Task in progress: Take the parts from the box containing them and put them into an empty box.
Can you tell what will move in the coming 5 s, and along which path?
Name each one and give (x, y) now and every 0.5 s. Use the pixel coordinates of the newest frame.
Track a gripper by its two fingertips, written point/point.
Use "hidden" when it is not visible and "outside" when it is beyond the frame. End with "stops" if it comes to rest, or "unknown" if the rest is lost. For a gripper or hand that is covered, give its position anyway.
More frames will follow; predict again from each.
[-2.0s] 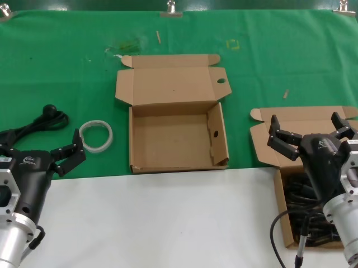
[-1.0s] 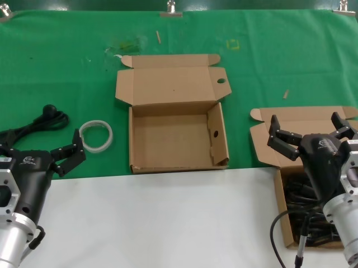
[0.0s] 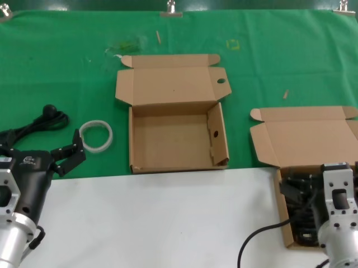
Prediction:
bundled black power cable: (330, 212) (330, 212) (330, 212) (330, 212) (331, 213) (331, 213) (331, 213) (332, 213) (333, 212) (330, 207) (324, 201)
robot's right gripper: (291, 171)/(354, 165) (316, 216)/outside (346, 227)/outside outside outside outside (352, 225)/outside (353, 226)/outside outside outside (350, 206)/(356, 198)

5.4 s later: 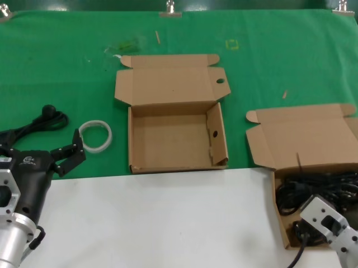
bundled black power cable: (319, 197) (339, 182) (330, 161) (208, 114) (200, 140) (195, 132) (186, 128) (211, 157) (218, 164) stops
robot's right gripper: (329, 207)/(334, 201) (350, 190)/(356, 184) outside (229, 126)/(236, 122) (220, 152)/(227, 148) (215, 145)/(221, 141) (206, 142)/(212, 139) (204, 143)/(213, 138) (199, 145)/(222, 134) (212, 129)/(252, 117) (229, 114)/(285, 105)

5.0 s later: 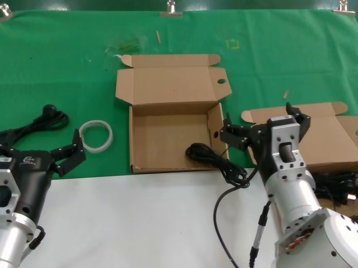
robot's right gripper: (229, 114)/(285, 105) (248, 105)/(308, 101) (264, 106)/(324, 104) (275, 116)/(333, 114) stops

